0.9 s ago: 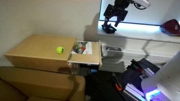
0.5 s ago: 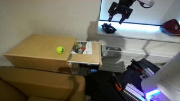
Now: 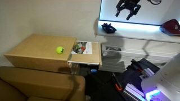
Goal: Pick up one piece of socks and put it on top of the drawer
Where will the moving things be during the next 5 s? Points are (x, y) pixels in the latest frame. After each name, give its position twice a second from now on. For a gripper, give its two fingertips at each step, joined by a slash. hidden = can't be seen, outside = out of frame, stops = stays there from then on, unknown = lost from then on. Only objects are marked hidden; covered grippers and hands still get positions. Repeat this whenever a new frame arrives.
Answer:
black sock: (109, 28) (109, 28) (109, 28) (109, 28) (109, 28) (109, 28) (109, 28) (109, 28) (110, 23) (115, 16) (124, 8)
gripper: (127, 19)/(117, 16) (126, 26)/(116, 24) (125, 21)/(116, 19) (121, 19)/(114, 15) (117, 22)/(113, 18) (115, 24)/(110, 20) (112, 27)/(108, 23) (111, 27)/(109, 25) (110, 24)/(110, 24) (117, 10)/(117, 10) (126, 1)/(125, 1)

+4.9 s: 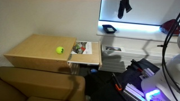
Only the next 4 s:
black sock: (124, 8) (122, 9) (120, 12) (108, 14) (95, 18) (82, 29) (74, 31) (67, 33) (63, 35)
gripper: (125, 1)/(125, 1) (120, 5)/(120, 4) (117, 6)/(116, 6) (93, 10)/(92, 9) (93, 13)/(93, 13) (78, 25)/(77, 25) (69, 23)/(69, 22) (64, 29)/(63, 29) (60, 31)/(59, 31)

